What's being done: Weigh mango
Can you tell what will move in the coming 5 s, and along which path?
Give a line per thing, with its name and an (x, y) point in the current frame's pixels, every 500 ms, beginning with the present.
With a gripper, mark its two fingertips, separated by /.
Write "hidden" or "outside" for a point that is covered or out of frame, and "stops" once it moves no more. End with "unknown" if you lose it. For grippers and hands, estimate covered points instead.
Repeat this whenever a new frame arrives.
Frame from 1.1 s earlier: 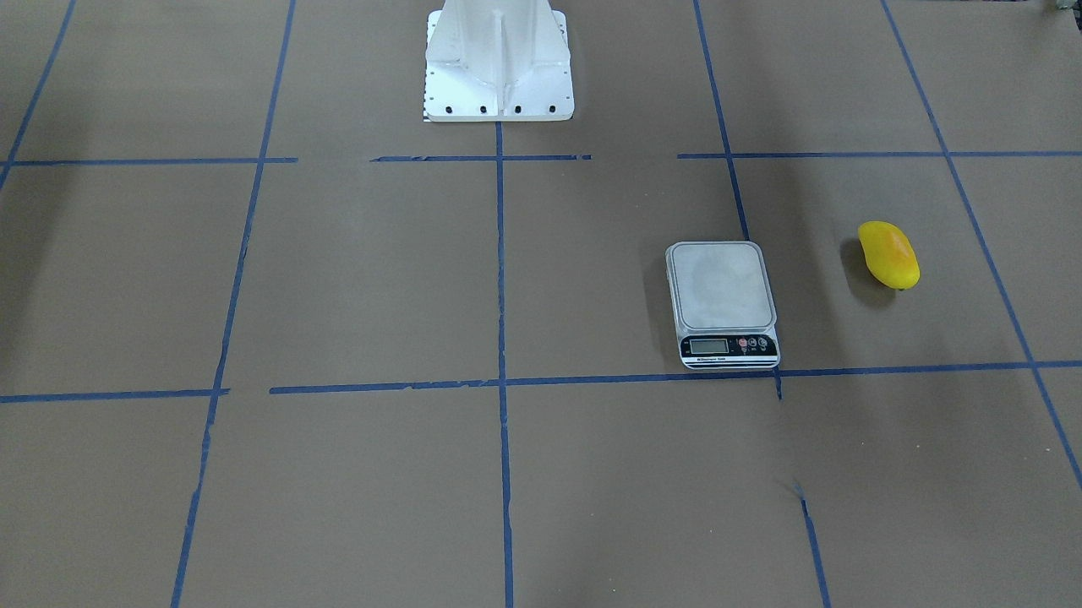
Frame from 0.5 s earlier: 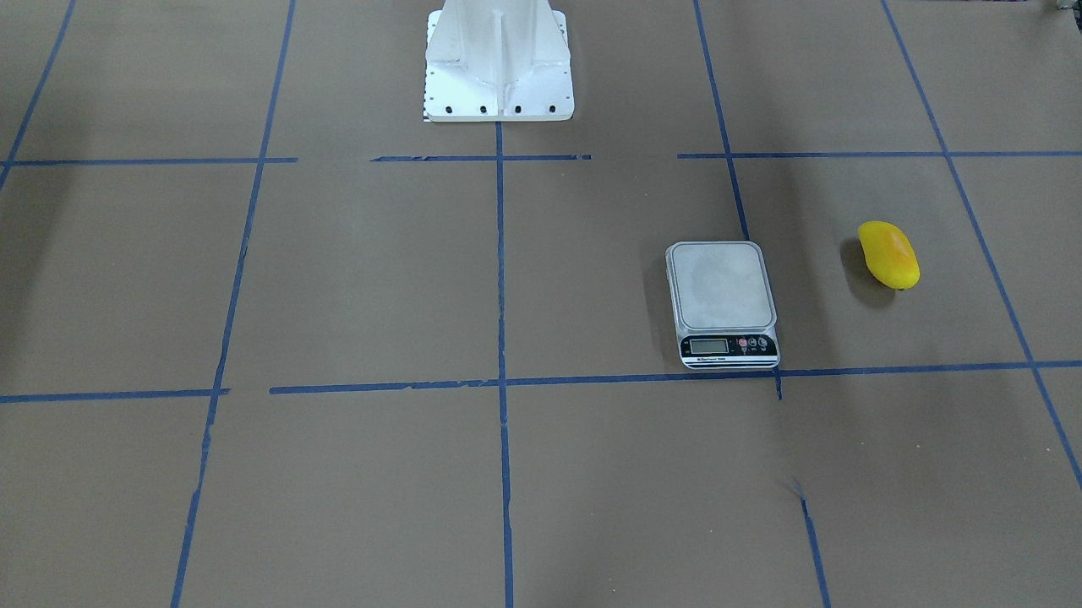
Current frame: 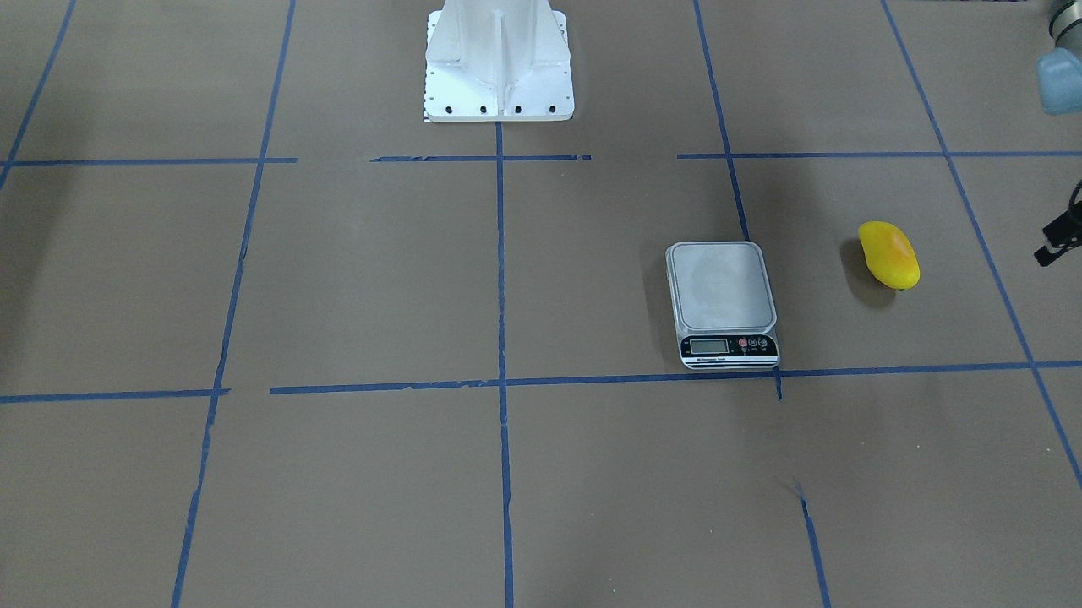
yellow mango: (889, 255) (889, 255) (889, 255) (888, 249) (886, 242) (885, 234) (839, 250) (784, 271) (734, 291) stops
robot's left gripper: outside/(1041, 260) (971, 265)/(919, 271) (918, 260)/(868, 267) (919, 251)/(869, 259) (907, 249)/(870, 254) (898, 228)/(861, 230) (843, 262)/(802, 265) (760, 285)/(721, 287) (757, 286)/(713, 288) (814, 289)/(751, 292) (1029, 298)/(951, 297)

